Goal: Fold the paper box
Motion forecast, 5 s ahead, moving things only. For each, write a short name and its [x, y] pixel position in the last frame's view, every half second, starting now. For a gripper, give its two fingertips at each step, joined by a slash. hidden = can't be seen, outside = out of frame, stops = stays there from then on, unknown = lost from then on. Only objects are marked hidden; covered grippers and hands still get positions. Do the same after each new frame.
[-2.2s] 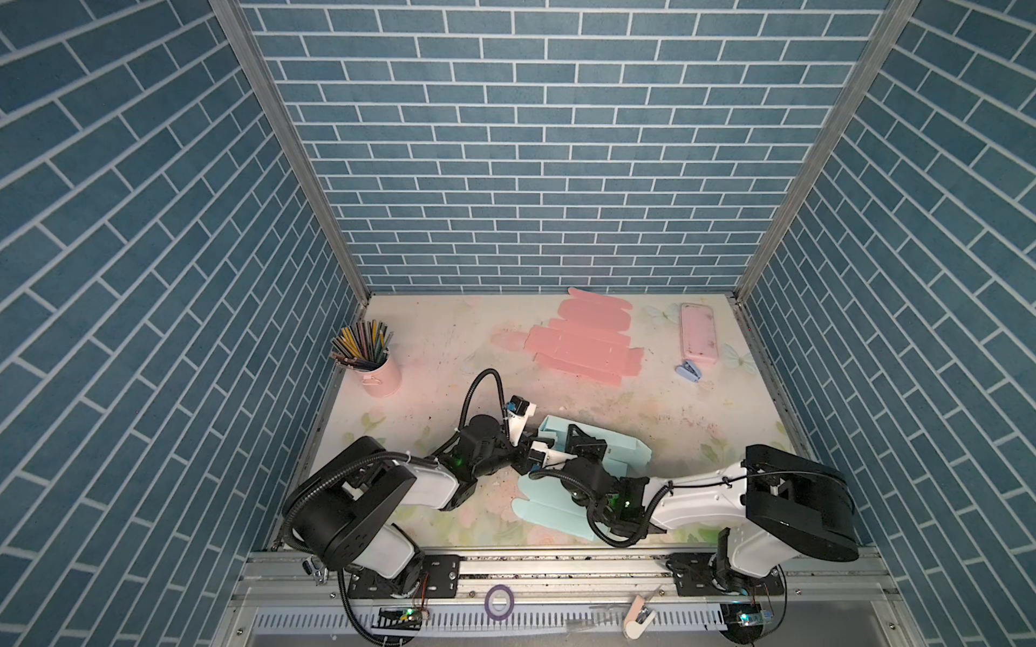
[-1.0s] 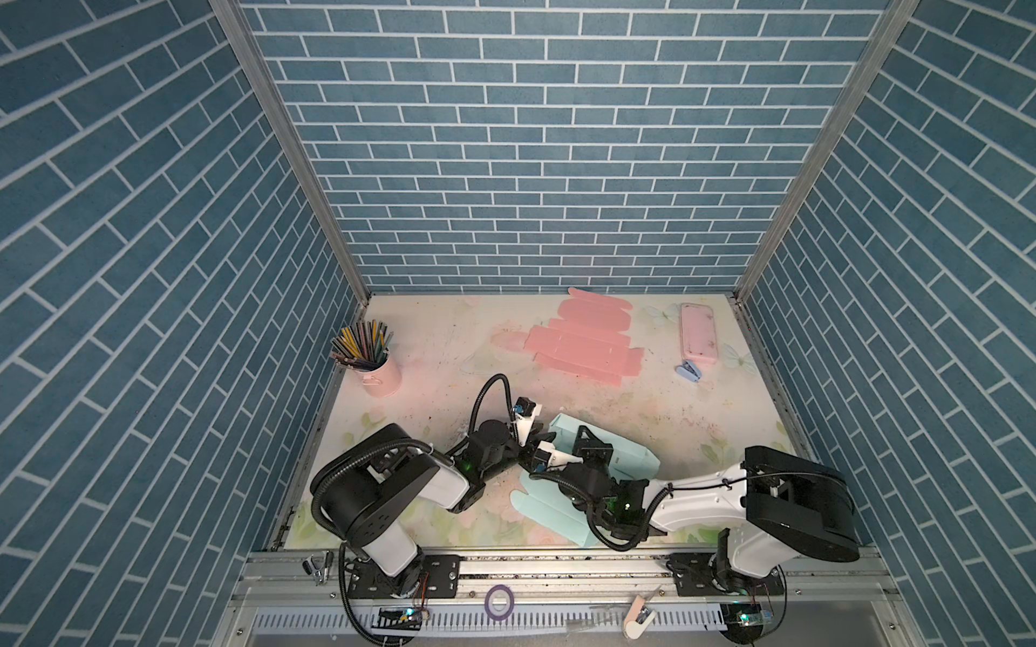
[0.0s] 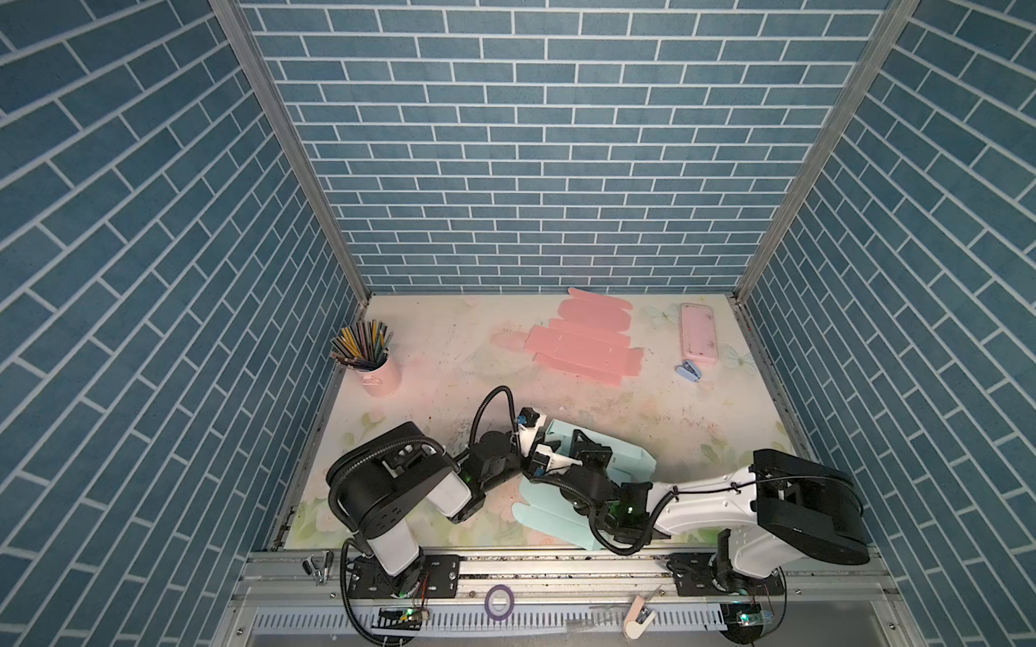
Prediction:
light blue paper box: [580, 482] [574, 486] [564, 483] stops
robot's left gripper: [550, 436]/[560, 444] [548, 438]/[554, 443] [548, 431]/[550, 432] [547, 421]/[549, 422] [551, 427]/[553, 429] [552, 428]/[554, 430] [547, 433]/[553, 438] stops
robot's right gripper: [576, 433]/[576, 433] [574, 434]/[574, 434] [558, 449]/[566, 435] [596, 392]/[613, 383] [557, 420]/[566, 415] [552, 425]/[558, 423] [547, 426]/[552, 423] [549, 427]/[553, 425] [548, 427]/[553, 425] [553, 436]/[559, 433] [555, 439]/[561, 436]

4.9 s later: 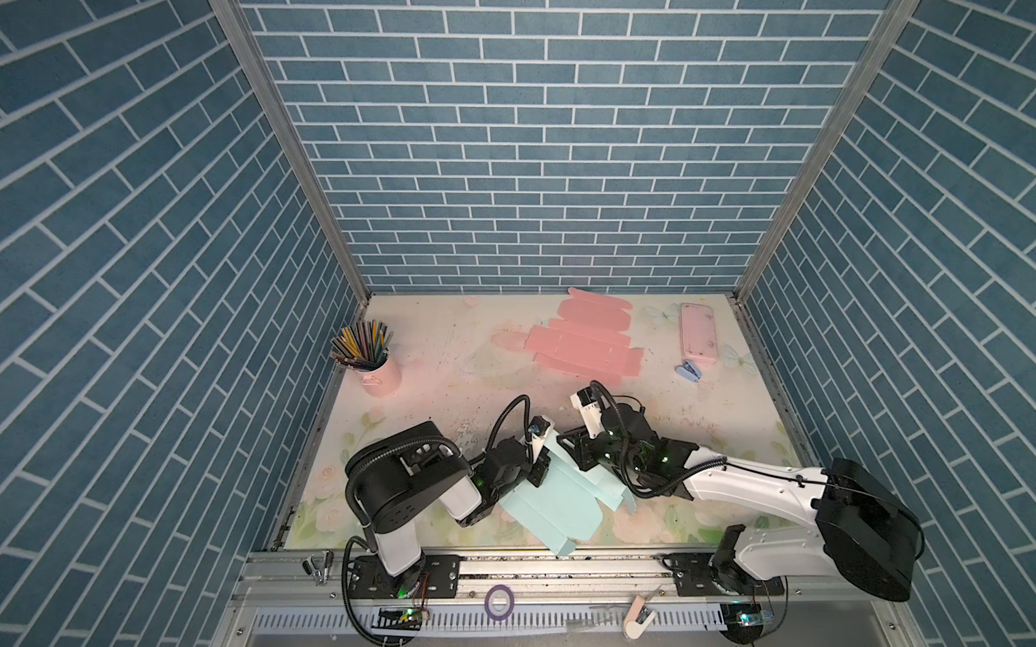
light blue paper box: [563, 488] [562, 488] [567, 479] [557, 443] [544, 443] [534, 448] stops
robot's left gripper: [550, 441]/[553, 443] [545, 444]/[549, 447] [551, 441]/[552, 443] [520, 405]/[522, 406] [508, 412]/[510, 413] [496, 417]/[498, 417] [488, 425]/[490, 425] [489, 419]/[492, 419] stops
robot's right gripper: [557, 440]/[564, 437] [553, 436]/[559, 433] [568, 434]/[574, 431] [605, 380]/[606, 380] [589, 394]/[590, 394] [576, 398]/[577, 397] [571, 413]/[571, 412] [586, 419]/[587, 418] [583, 398]/[584, 398] [599, 399]/[600, 399] [581, 415]/[581, 415]

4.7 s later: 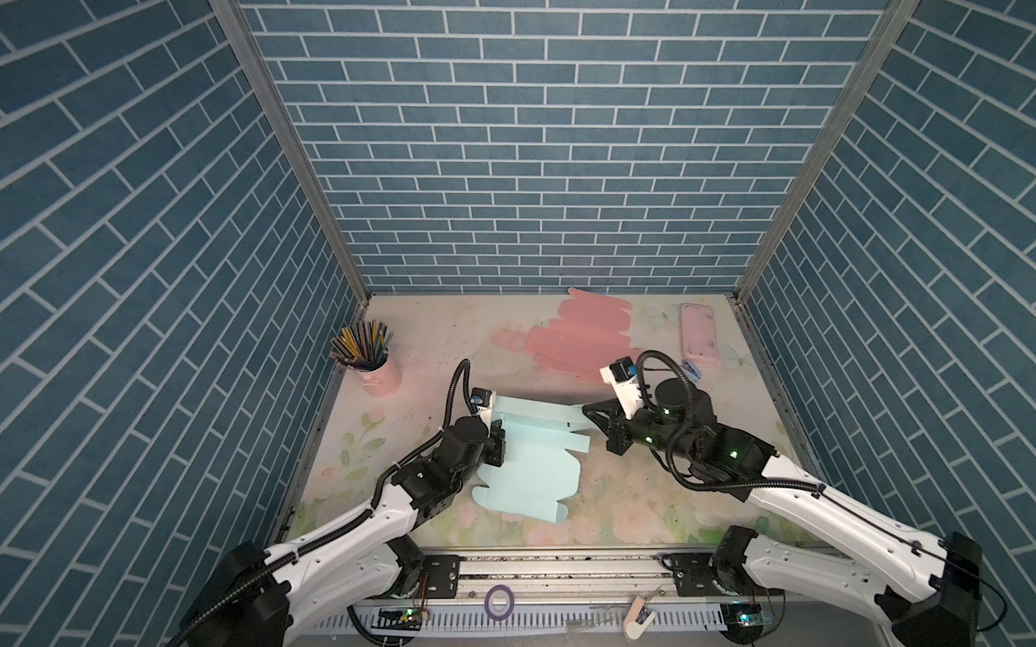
robot's right gripper: [584, 409]/[584, 408] [583, 414]/[583, 413] [557, 418]/[558, 417] [594, 435]/[604, 426] [571, 420]/[576, 414] [580, 421]/[586, 414] [615, 387]/[625, 380] [580, 424]/[586, 413] [570, 431]/[579, 419] [555, 412]/[567, 403] [549, 400]/[561, 393]

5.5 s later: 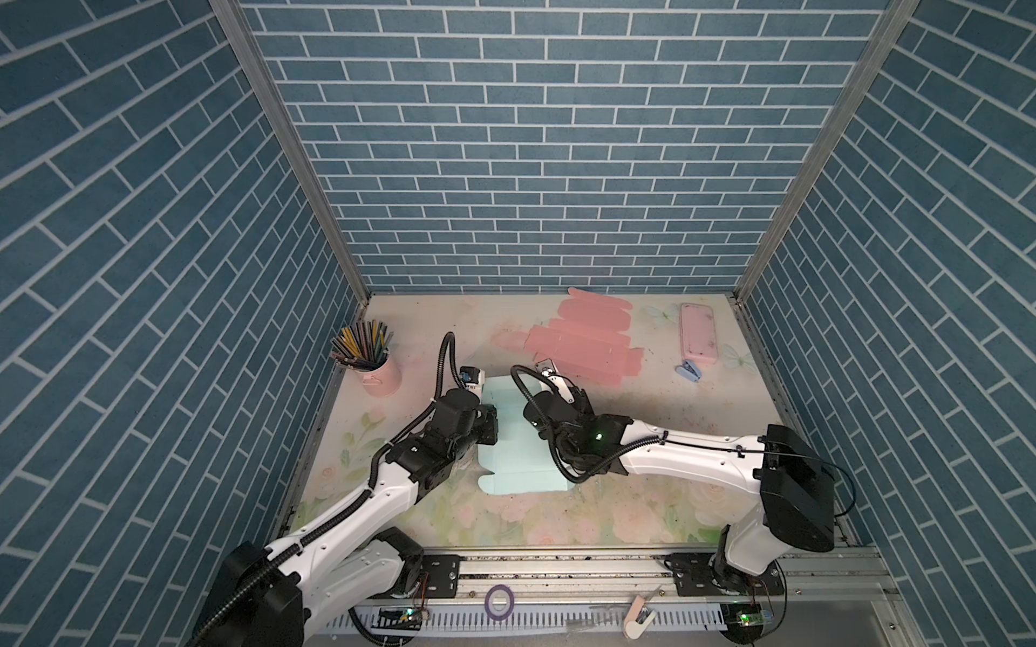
light blue paper box: [524, 433] [527, 431] [529, 433] [530, 438] [536, 448] [542, 459] [542, 459] [542, 459] [544, 459] stops
robot's left gripper: [492, 409]/[494, 409] [492, 410]/[494, 410] [495, 409]/[497, 409] [498, 405]/[500, 406] [519, 412]/[520, 413] [530, 421]/[531, 422] [531, 422]/[534, 424] [534, 418]/[535, 419] [533, 417]/[539, 421] [509, 422]/[526, 431] [486, 450]/[507, 457]
robot's right gripper: [554, 388]/[561, 386] [552, 380]/[554, 379] [557, 380]/[559, 380] [560, 409]/[588, 395] [573, 390]/[592, 382] [559, 419]/[574, 414] [558, 419]/[572, 415] [559, 419]/[572, 415] [562, 419]/[586, 409] [546, 430]/[571, 409] [573, 416]/[594, 400]

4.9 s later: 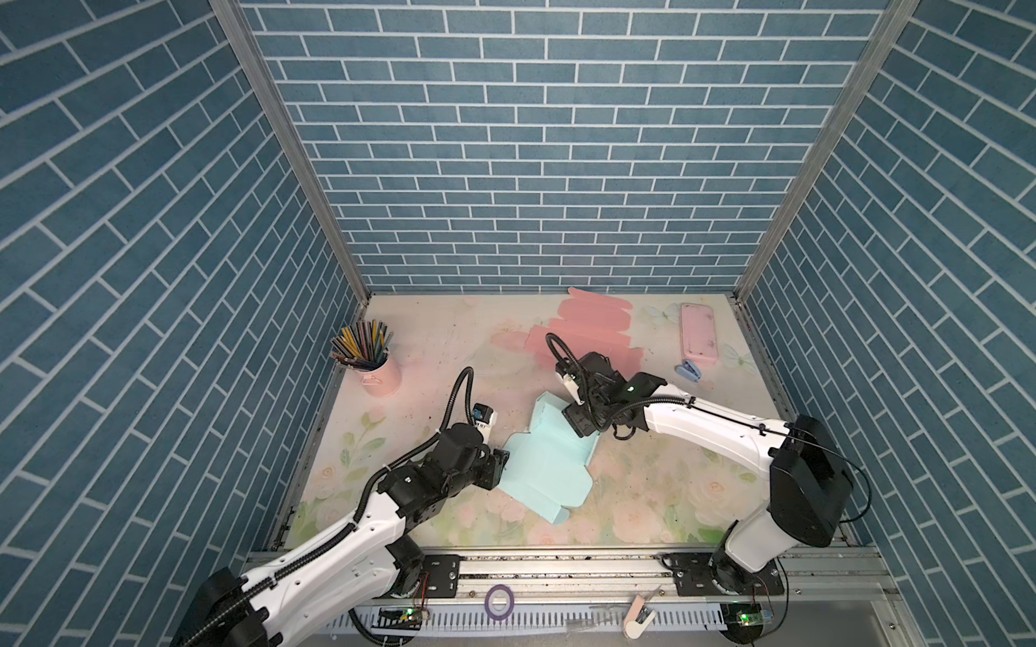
light blue paper box: [549, 458] [555, 446] [559, 438] [555, 435] [555, 433] [554, 431] [551, 421] [561, 418] [564, 464] stops
robot's left gripper: [489, 448]/[509, 455] [481, 459]/[516, 466] [508, 455]/[541, 459] [503, 454]/[534, 454] [511, 457]/[540, 456] [523, 450]/[531, 449] [520, 429]/[521, 429] [532, 418]/[532, 419] [539, 452]/[540, 453] stops
robot's right gripper: [569, 419]/[589, 402] [590, 414]/[608, 404] [589, 422]/[606, 413] [586, 421]/[603, 412] [586, 421]/[602, 413] [586, 425]/[605, 416] [588, 440]/[614, 419] [598, 436]/[623, 404] [576, 428]/[588, 394] [574, 436]/[580, 413] [569, 438]/[572, 422]

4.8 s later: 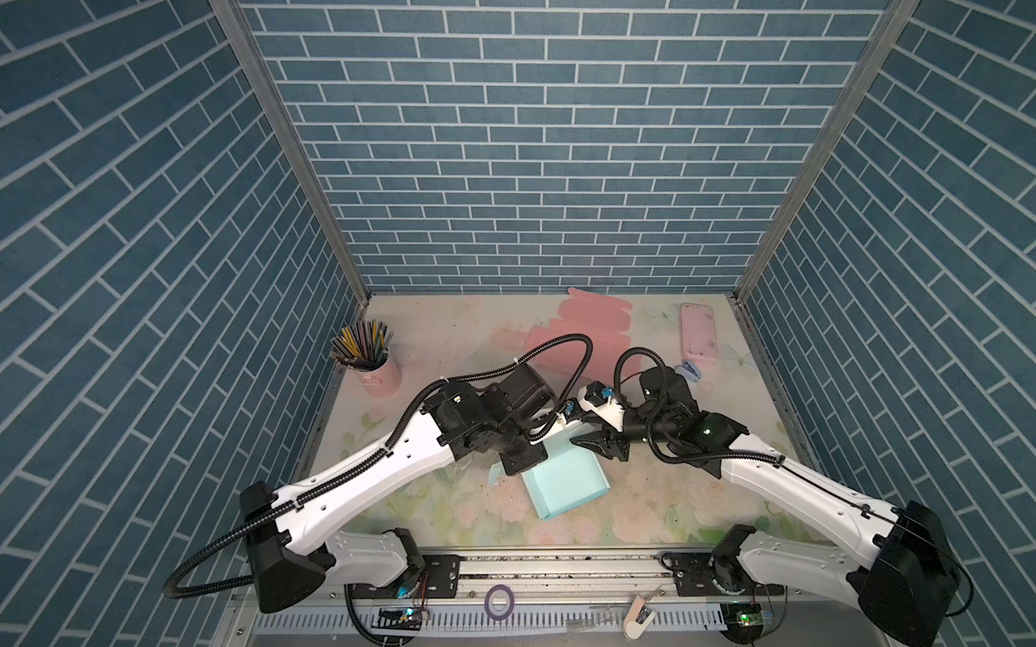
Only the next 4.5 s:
light blue paper box: [559, 467] [557, 466] [568, 453] [583, 412] [580, 412] [580, 413] [582, 415] [587, 418] [589, 416] [578, 403]
robot's left gripper: [537, 448]/[537, 449] [535, 444]/[535, 445] [504, 416]/[534, 447] [513, 433]/[540, 450] [526, 391]/[549, 409] [541, 378]/[559, 396] [546, 382]/[554, 391] [546, 399]/[552, 405] [550, 405]/[551, 405] [545, 390]/[545, 391]
robot's right gripper: [571, 440]/[576, 419] [571, 433]/[572, 428] [592, 420]/[592, 420] [616, 401]/[617, 401] [612, 403]/[613, 402] [612, 399]/[612, 399] [614, 397]/[615, 396] [618, 396]/[618, 395] [620, 393]/[620, 393] [607, 384]/[611, 381]

